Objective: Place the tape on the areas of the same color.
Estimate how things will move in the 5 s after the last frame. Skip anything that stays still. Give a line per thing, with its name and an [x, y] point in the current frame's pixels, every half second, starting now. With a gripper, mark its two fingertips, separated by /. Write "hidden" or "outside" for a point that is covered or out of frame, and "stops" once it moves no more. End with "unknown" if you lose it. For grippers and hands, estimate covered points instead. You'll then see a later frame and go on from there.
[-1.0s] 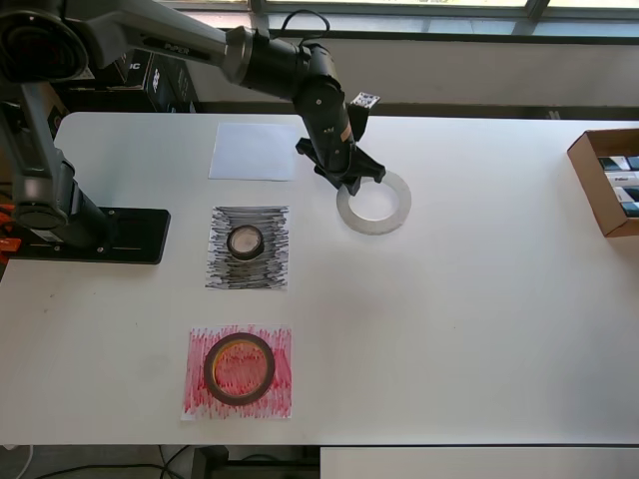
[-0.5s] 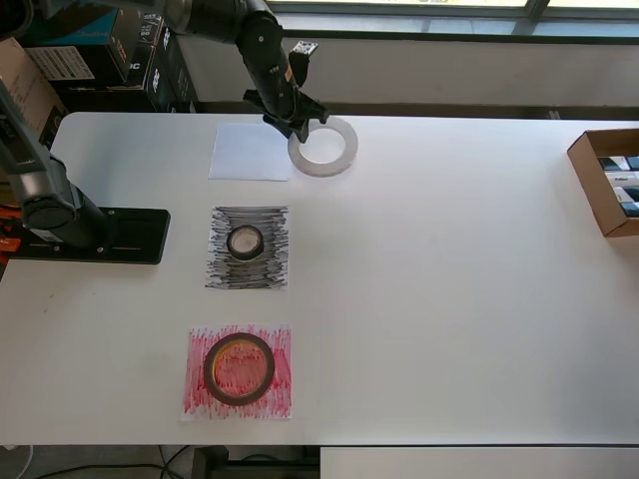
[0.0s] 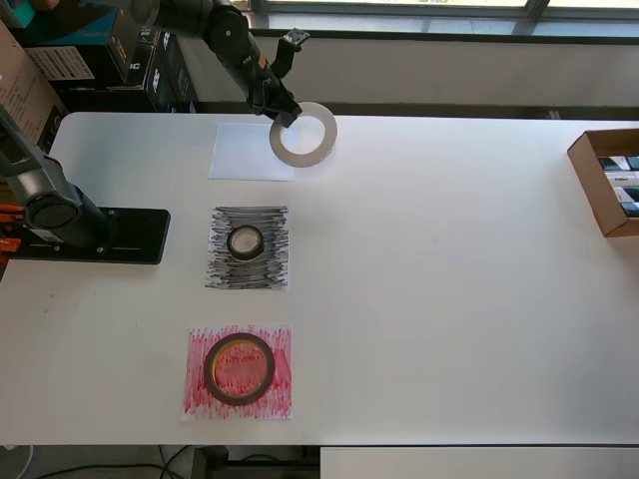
white tape roll: [304, 135] [276, 129] [267, 139] [262, 139] [259, 139] [255, 144] [255, 141] [255, 137] [257, 140] [256, 148] [255, 152]
robot's right gripper: [281, 116]/[287, 119] [259, 106]/[264, 111] [254, 114]/[257, 119] [248, 115]/[252, 121] [245, 116]/[249, 121] [242, 121]/[246, 127] [240, 119]/[244, 125] [240, 114]/[244, 120] [244, 118]/[248, 123] [243, 122]/[248, 128] [240, 117]/[245, 123]

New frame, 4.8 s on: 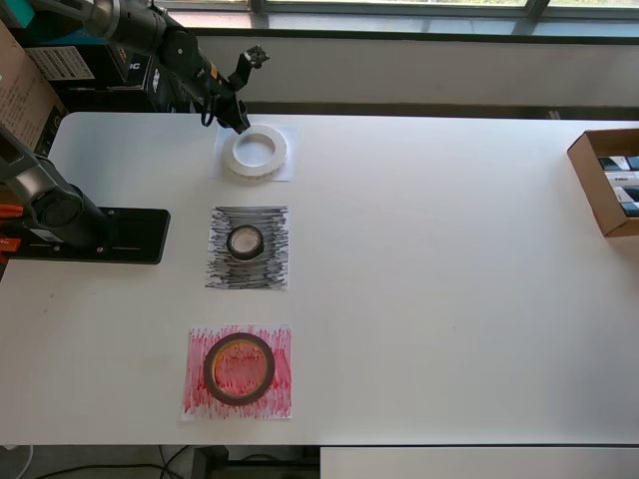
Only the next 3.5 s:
robot's right gripper: [239, 119]/[244, 125] [253, 97]/[259, 103] [284, 88]/[289, 95] [254, 97]/[255, 100] [166, 98]/[166, 98] [146, 104]/[146, 104] [152, 127]/[152, 127] [169, 143]/[169, 143]

